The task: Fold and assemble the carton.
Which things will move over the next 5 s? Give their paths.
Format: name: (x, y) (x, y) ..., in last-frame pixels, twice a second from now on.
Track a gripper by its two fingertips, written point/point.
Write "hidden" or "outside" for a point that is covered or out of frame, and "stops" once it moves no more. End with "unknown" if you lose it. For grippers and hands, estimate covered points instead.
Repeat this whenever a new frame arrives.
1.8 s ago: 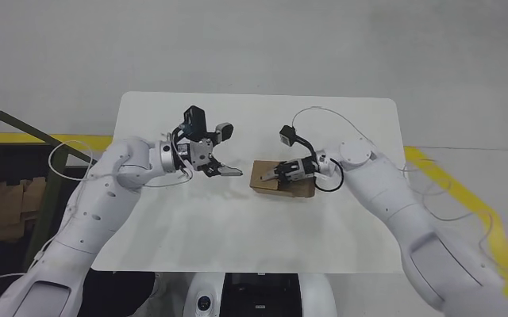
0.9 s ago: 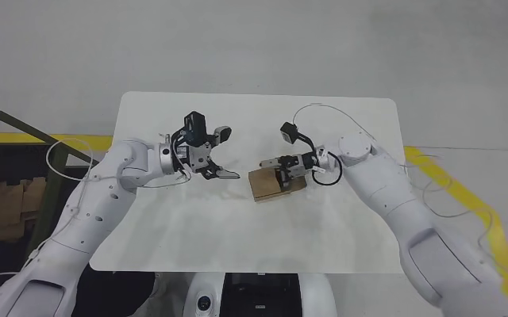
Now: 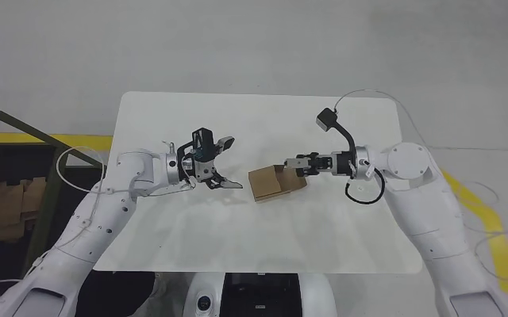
robot's left gripper: (234, 139)/(241, 190) (234, 140)/(242, 190) (232, 160)/(239, 208) (245, 165)/(251, 211) (247, 154)/(257, 196) (249, 155)/(253, 199) (257, 158)/(258, 202) (258, 157)/(259, 199) stops
robot's right gripper: (287, 163)/(292, 165) (287, 164)/(291, 166) (287, 164)/(291, 166) (287, 164)/(291, 166) (287, 164)/(291, 166) (287, 164)/(291, 166) (287, 164)/(291, 166) (283, 171)/(290, 175) (286, 187)/(286, 187) (281, 197)/(281, 197) (285, 201)/(286, 201)

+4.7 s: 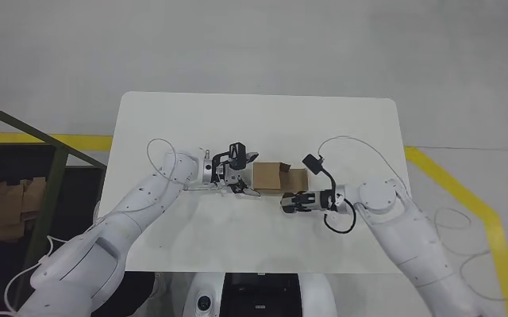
robot's right gripper: (280, 202)/(280, 202) (288, 200)/(288, 200) (293, 197)/(293, 197) (288, 194)/(288, 194) (283, 188)/(283, 188) (284, 182)/(284, 182) (297, 168)/(297, 168) (283, 177)/(283, 177) (275, 177)/(275, 177) (287, 173)/(287, 173) (297, 190)/(297, 191)

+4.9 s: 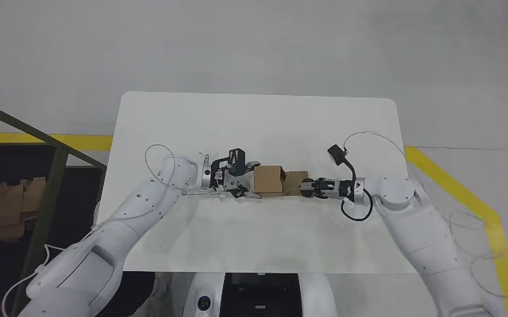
robot's right gripper: (299, 186)/(299, 186) (289, 186)/(289, 187) (278, 181)/(278, 181) (272, 182)/(272, 182) (286, 175)/(286, 175) (310, 184)/(311, 185) (303, 185)/(312, 188) (292, 185)/(298, 188) (285, 183)/(290, 186) stops

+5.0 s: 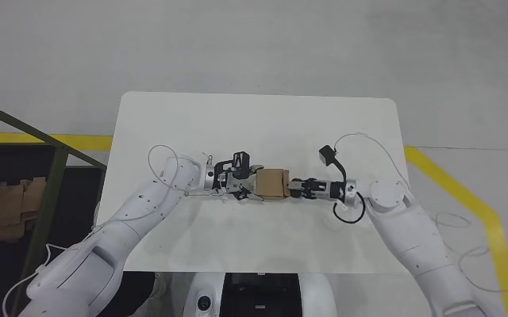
robot's left gripper: (263, 168)/(263, 201) (263, 168)/(263, 201) (263, 168)/(263, 202) (264, 168)/(263, 202) (263, 168)/(263, 202) (263, 168)/(263, 202) (263, 166)/(262, 203) (261, 164)/(261, 205) (259, 161)/(259, 205) (247, 146)/(250, 191) (220, 116)/(233, 158)
robot's right gripper: (287, 185)/(288, 187) (288, 184)/(290, 186) (286, 185)/(287, 186) (282, 186)/(283, 186) (285, 182)/(289, 185) (286, 183)/(286, 183) (284, 179)/(287, 181) (279, 186)/(283, 189) (283, 178)/(292, 184) (302, 160)/(315, 164) (327, 139)/(342, 139)

